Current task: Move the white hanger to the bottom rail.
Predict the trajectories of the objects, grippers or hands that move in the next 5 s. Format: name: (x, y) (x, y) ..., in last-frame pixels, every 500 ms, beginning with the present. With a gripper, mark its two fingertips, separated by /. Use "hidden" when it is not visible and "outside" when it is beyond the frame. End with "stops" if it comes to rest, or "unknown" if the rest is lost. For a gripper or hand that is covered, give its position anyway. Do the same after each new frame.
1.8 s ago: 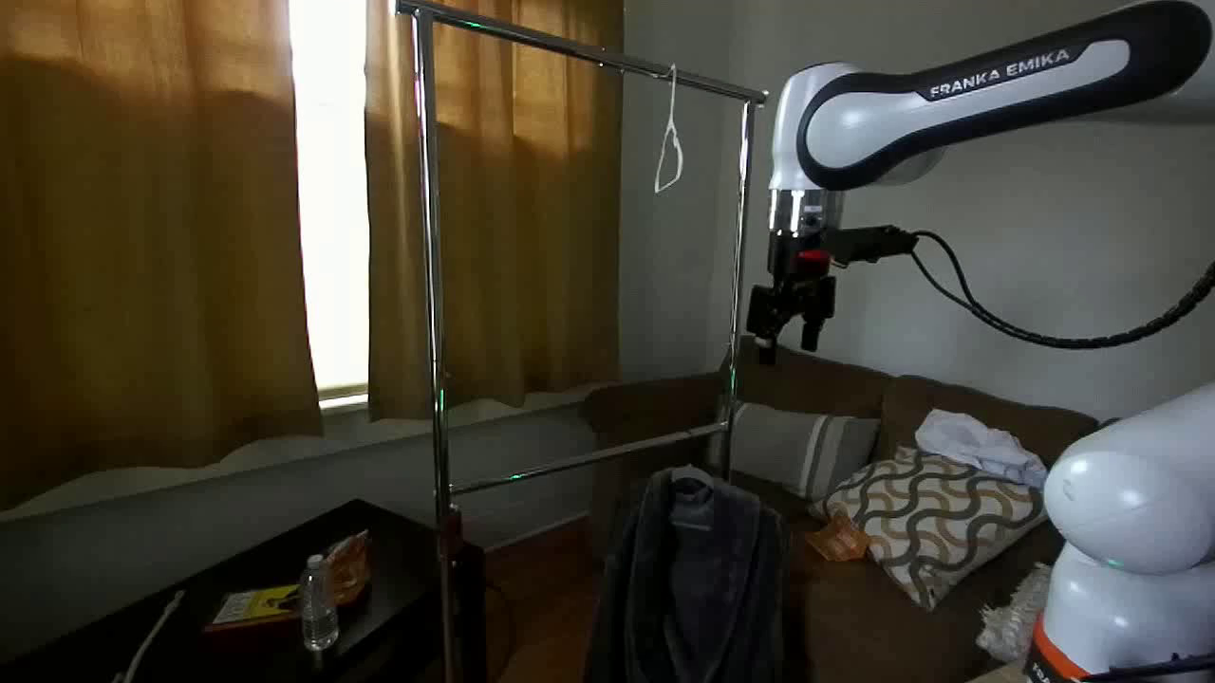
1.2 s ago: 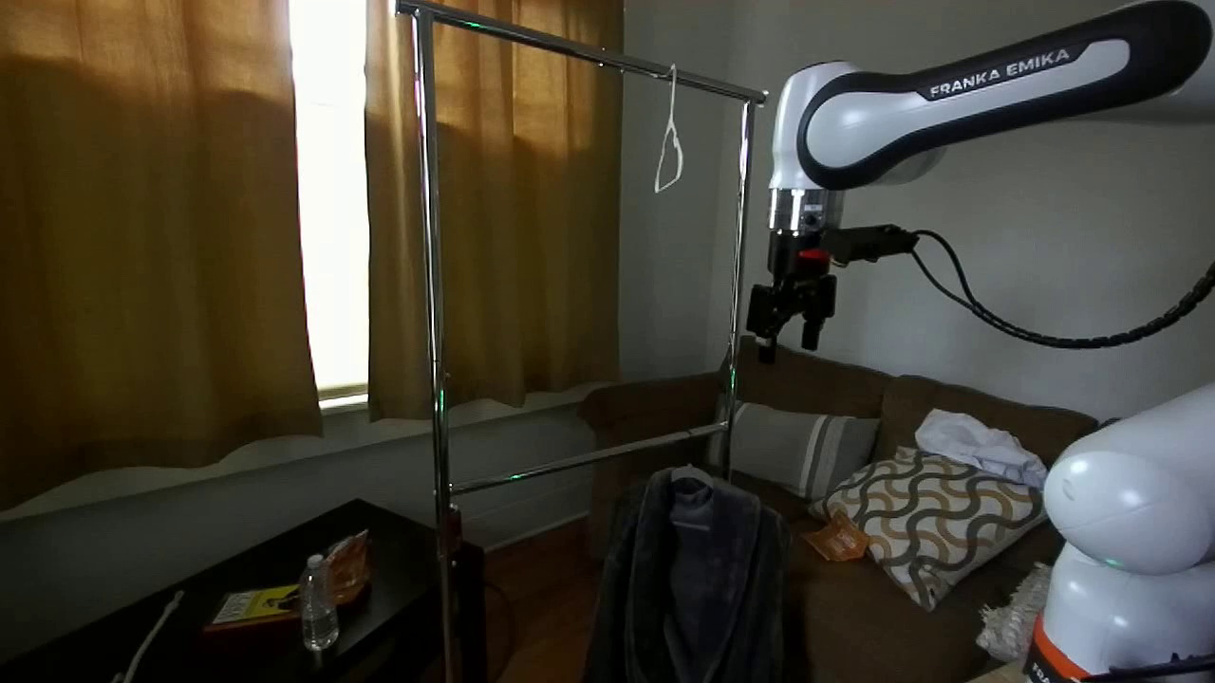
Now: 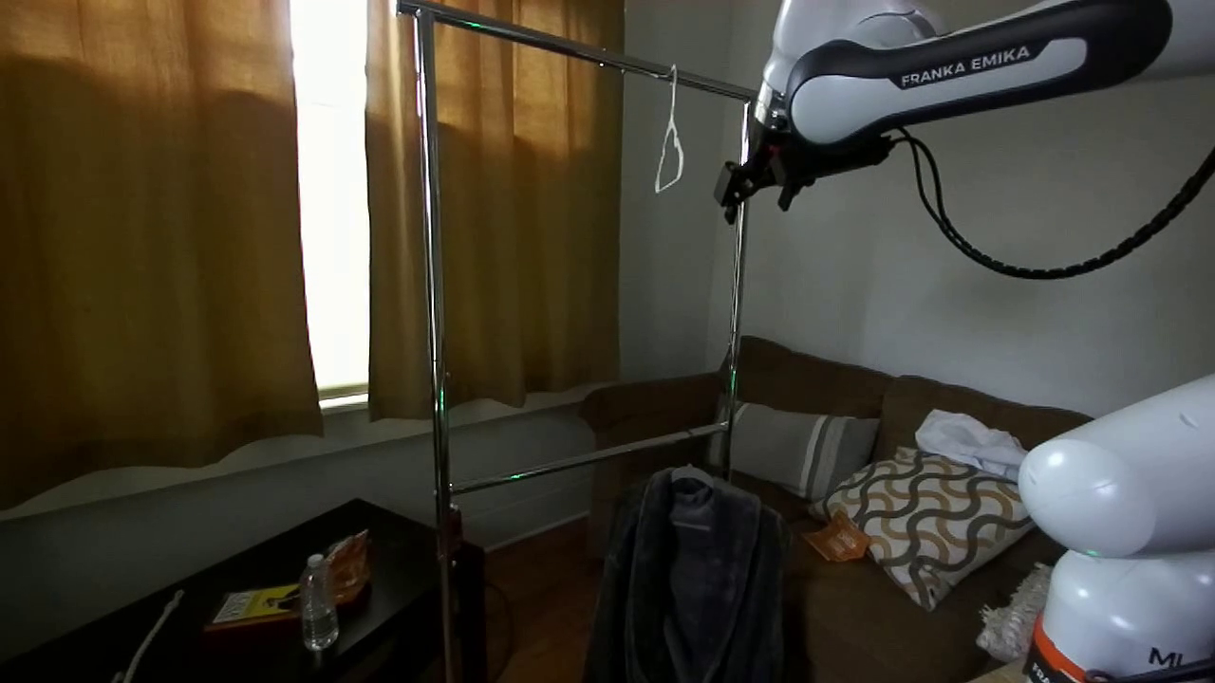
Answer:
gripper: (781, 208)/(732, 221) (781, 208)/(732, 221) (750, 173)/(702, 180) (722, 147)/(678, 152) (710, 125)/(670, 137) (712, 110)/(672, 125) (712, 104)/(670, 117) (700, 115)/(658, 123) (684, 124)/(661, 126) (674, 124)/(670, 125) (674, 119)/(671, 120)

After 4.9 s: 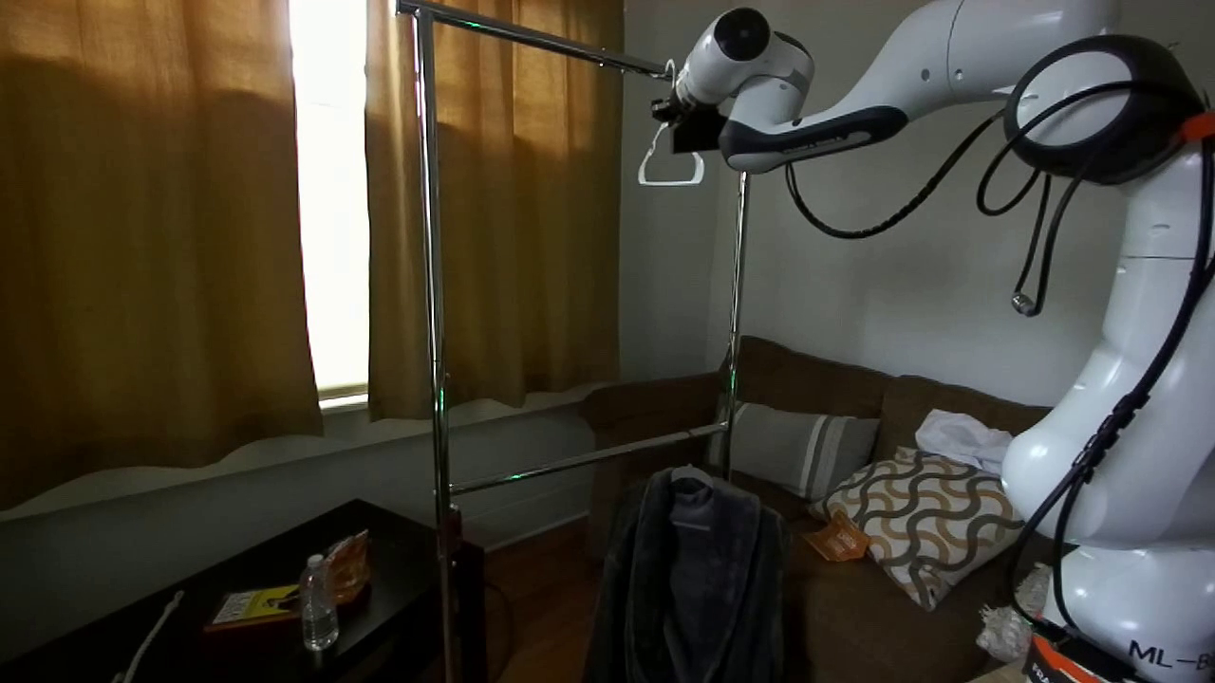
white plastic hanger: (670, 142) (669, 123) (671, 131) (676, 156) (679, 205) (684, 245) (687, 255) (683, 292) (680, 350) (684, 386) (689, 414)
gripper: (674, 121)/(671, 122) (673, 100)/(669, 101) (676, 106)/(672, 106) (681, 130)/(677, 130) (683, 178)/(679, 178) (689, 226)/(685, 225) (691, 226)/(687, 226) (687, 263)/(684, 263) (682, 327)/(678, 326) (684, 367)/(680, 366) (686, 391)/(682, 391)

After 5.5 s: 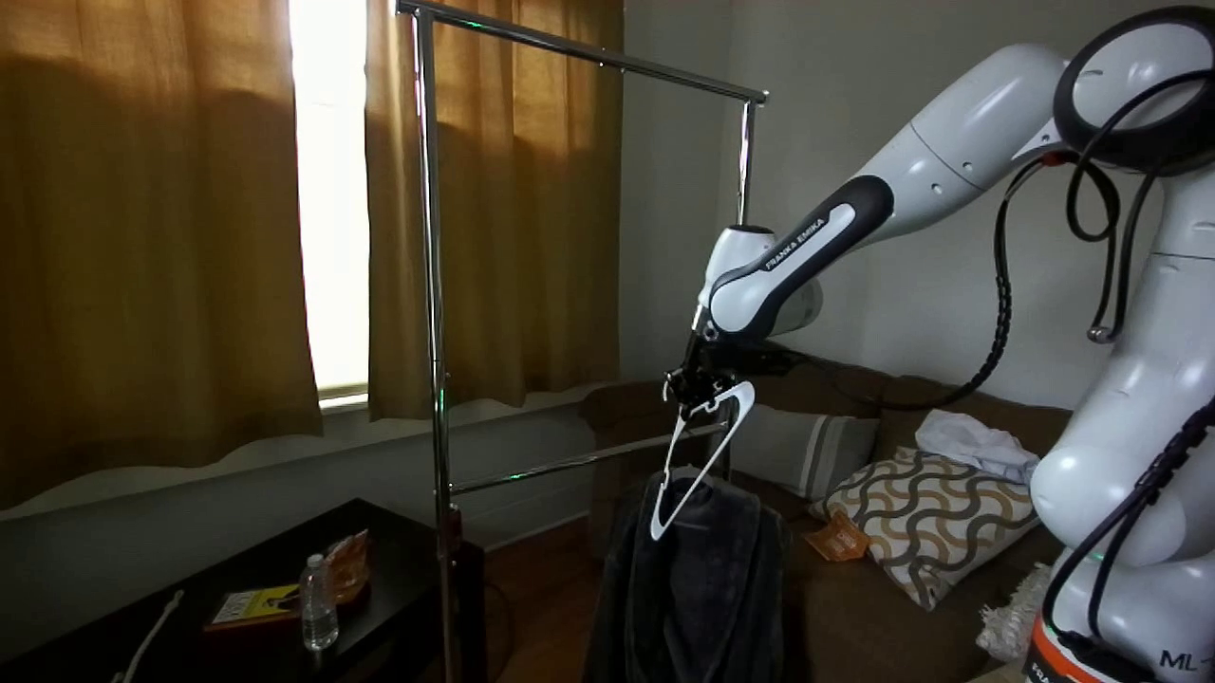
white plastic hanger: (695, 442) (688, 446) (681, 450) (690, 460) (689, 475) (682, 480) (680, 484) (668, 487) (640, 486) (650, 499) (642, 493)
gripper: (688, 419)/(685, 419) (679, 422)/(675, 422) (671, 426)/(667, 427) (684, 437)/(681, 438) (679, 453)/(676, 454) (670, 455)/(667, 456) (667, 458)/(664, 459) (667, 469)/(664, 470) (677, 468)/(655, 474) (676, 453)/(640, 461) (678, 434)/(640, 441)

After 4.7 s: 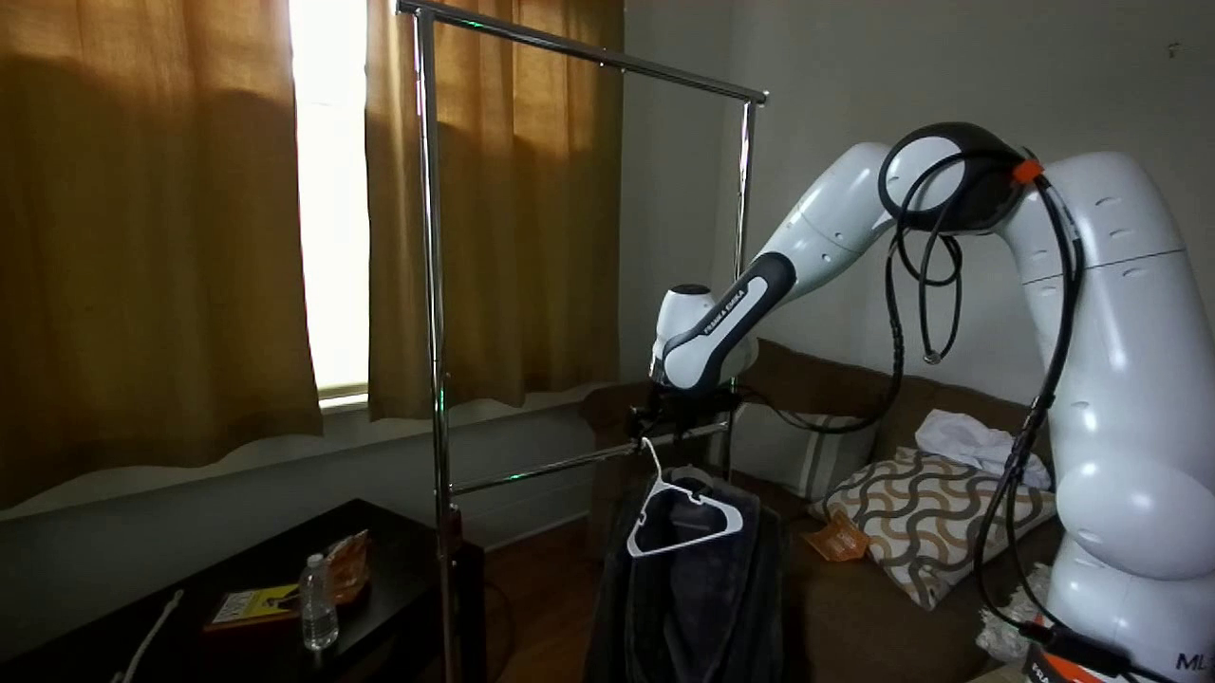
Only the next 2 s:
white plastic hanger: (676, 512) (621, 480) (676, 510) stops
gripper: (674, 445)/(637, 452) (689, 426)/(650, 433) (716, 413)/(676, 421) (735, 405)/(694, 414) (749, 396)/(707, 406)

